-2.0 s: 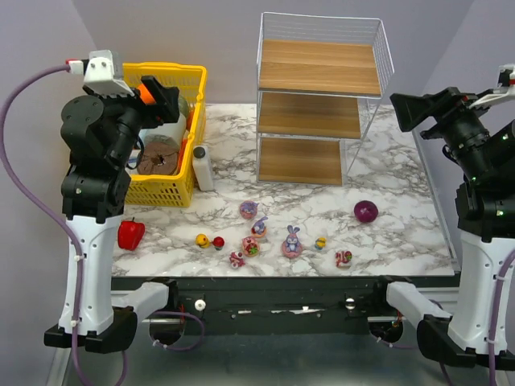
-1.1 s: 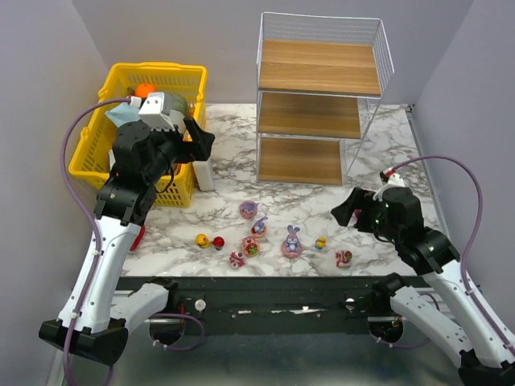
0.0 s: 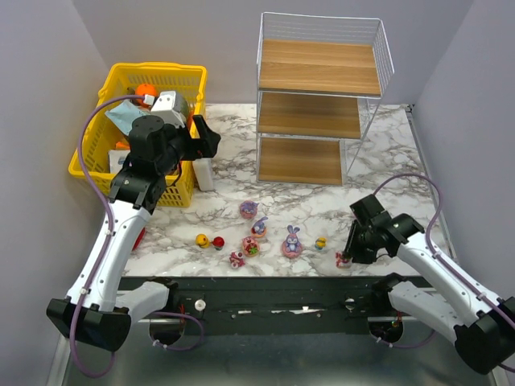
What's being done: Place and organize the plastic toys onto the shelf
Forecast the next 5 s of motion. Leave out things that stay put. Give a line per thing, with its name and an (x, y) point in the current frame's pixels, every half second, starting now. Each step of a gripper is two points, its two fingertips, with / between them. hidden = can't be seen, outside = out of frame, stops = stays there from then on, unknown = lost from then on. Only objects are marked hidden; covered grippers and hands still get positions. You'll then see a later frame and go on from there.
pink and white cake toy: (344, 259) (340, 242) (326, 210) (315, 207) (311, 220) stops
robot's right gripper: (343, 256)/(352, 260) (344, 246)/(347, 247) (327, 205)/(330, 204) (325, 206)/(327, 204) (317, 220)/(319, 218) (315, 219)/(320, 212) (310, 212)/(331, 201) (314, 222)/(314, 222) (313, 228)/(313, 228) (317, 227)/(317, 227) (320, 222)/(323, 223)

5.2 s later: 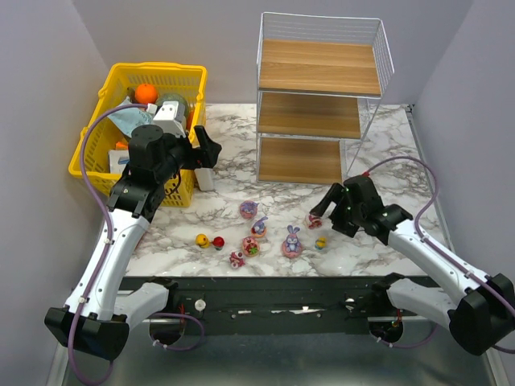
pink and white cake toy: (314, 220) (314, 220) (314, 218) (311, 216) (311, 216) (310, 215) (310, 214) (316, 201) (322, 187) (322, 183) (320, 180)
robot's right gripper: (313, 212)/(332, 226) (315, 212)/(322, 233) (317, 208)/(321, 226) (317, 204)/(320, 223) (314, 203)/(317, 223) (309, 205)/(310, 223) (309, 206)/(310, 218) (315, 195)/(317, 206) (322, 178)/(326, 188) (319, 175)/(323, 184) (319, 173)/(323, 183)

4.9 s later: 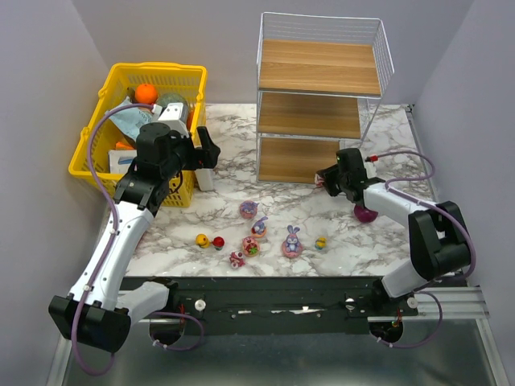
robot's left gripper: (192, 148)/(219, 149) (192, 149)/(219, 149) (192, 149)/(220, 150) (192, 149)/(220, 150) (192, 150)/(220, 150) (192, 150)/(219, 150) (192, 150)/(220, 151) (192, 151)/(220, 151) (191, 151)/(219, 151) (193, 155)/(219, 155) (196, 161)/(222, 161)
robot's right gripper: (320, 173)/(324, 183) (318, 170)/(322, 181) (318, 169)/(321, 179) (322, 169)/(325, 180) (325, 169)/(327, 180) (324, 165)/(326, 178) (324, 163)/(327, 181) (324, 163)/(329, 185) (321, 163)/(327, 185) (310, 179)/(320, 199) (266, 201)/(281, 216)

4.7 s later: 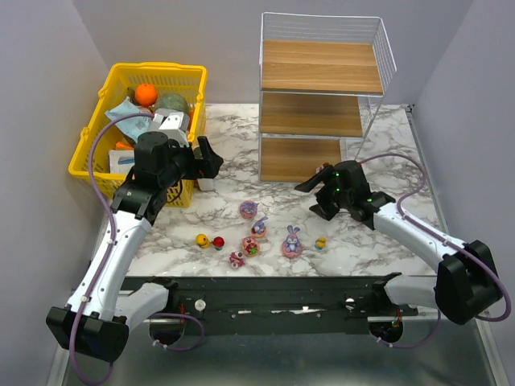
round pink strawberry toy: (250, 247) (250, 247) (250, 247) (250, 247) (249, 245) (249, 242) (252, 231) (286, 205) (302, 182) (299, 176) (300, 175)
robot's left gripper: (196, 158)/(222, 159) (193, 164)/(219, 162) (190, 170)/(217, 167) stops
robot's right gripper: (296, 189)/(309, 207) (256, 219)/(271, 234) (251, 243)/(263, 256) (250, 244)/(258, 254) (248, 245)/(253, 251) (249, 241)/(254, 247) (251, 233)/(256, 239) (293, 201)/(296, 208) (304, 182)/(309, 187) (301, 176)/(305, 182) (301, 175)/(304, 181)

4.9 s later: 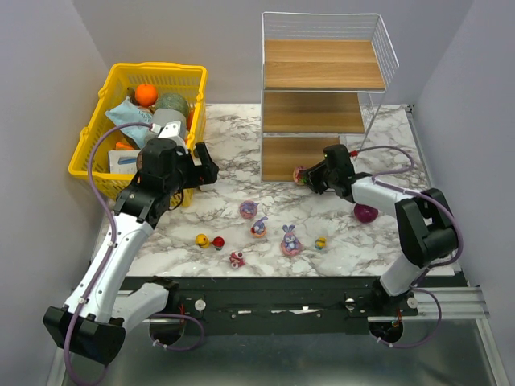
robot's left gripper: (190, 171)/(217, 167) (190, 170)/(217, 166) (190, 170)/(217, 166) (190, 170)/(217, 166) (190, 170)/(217, 166) (190, 170)/(217, 166) (190, 170)/(217, 166) (187, 172)/(215, 169) (194, 201)/(219, 193) (223, 254)/(241, 240) (234, 261)/(246, 245)
robot's right gripper: (301, 175)/(304, 181) (302, 176)/(305, 182) (304, 173)/(306, 181) (304, 169)/(306, 179) (304, 167)/(306, 177) (303, 164)/(305, 177) (303, 159)/(305, 173) (306, 163)/(308, 178) (314, 180)/(318, 195) (313, 198)/(320, 213) (314, 208)/(321, 223)

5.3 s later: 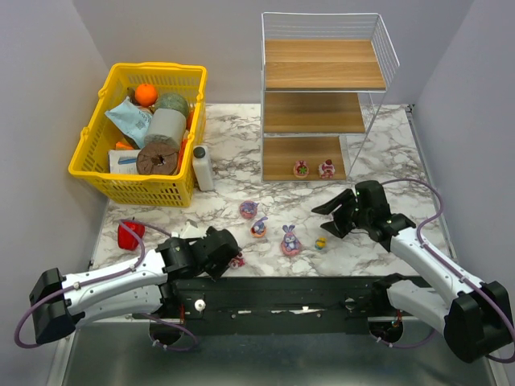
small pink bear figure: (237, 260) (237, 260) (237, 260) (237, 259) (239, 256) (241, 251) (245, 216) (265, 186) (284, 173) (285, 175) (284, 179)
robot's left gripper: (228, 265)/(239, 249) (229, 265)/(240, 250) (230, 262)/(240, 247) (232, 262)/(240, 249) (235, 259)/(241, 249) (236, 254)/(241, 245) (240, 220)/(245, 209) (263, 187)/(268, 177) (279, 172)/(284, 162) (280, 175)/(283, 165) (279, 179)/(281, 168)
robot's right gripper: (314, 210)/(321, 225) (314, 210)/(322, 225) (314, 211)/(321, 225) (314, 214)/(321, 228) (315, 213)/(322, 228) (315, 213)/(323, 227) (318, 210)/(325, 224) (327, 208)/(333, 223) (338, 211)/(345, 225) (341, 214)/(348, 228) (341, 216)/(349, 230)

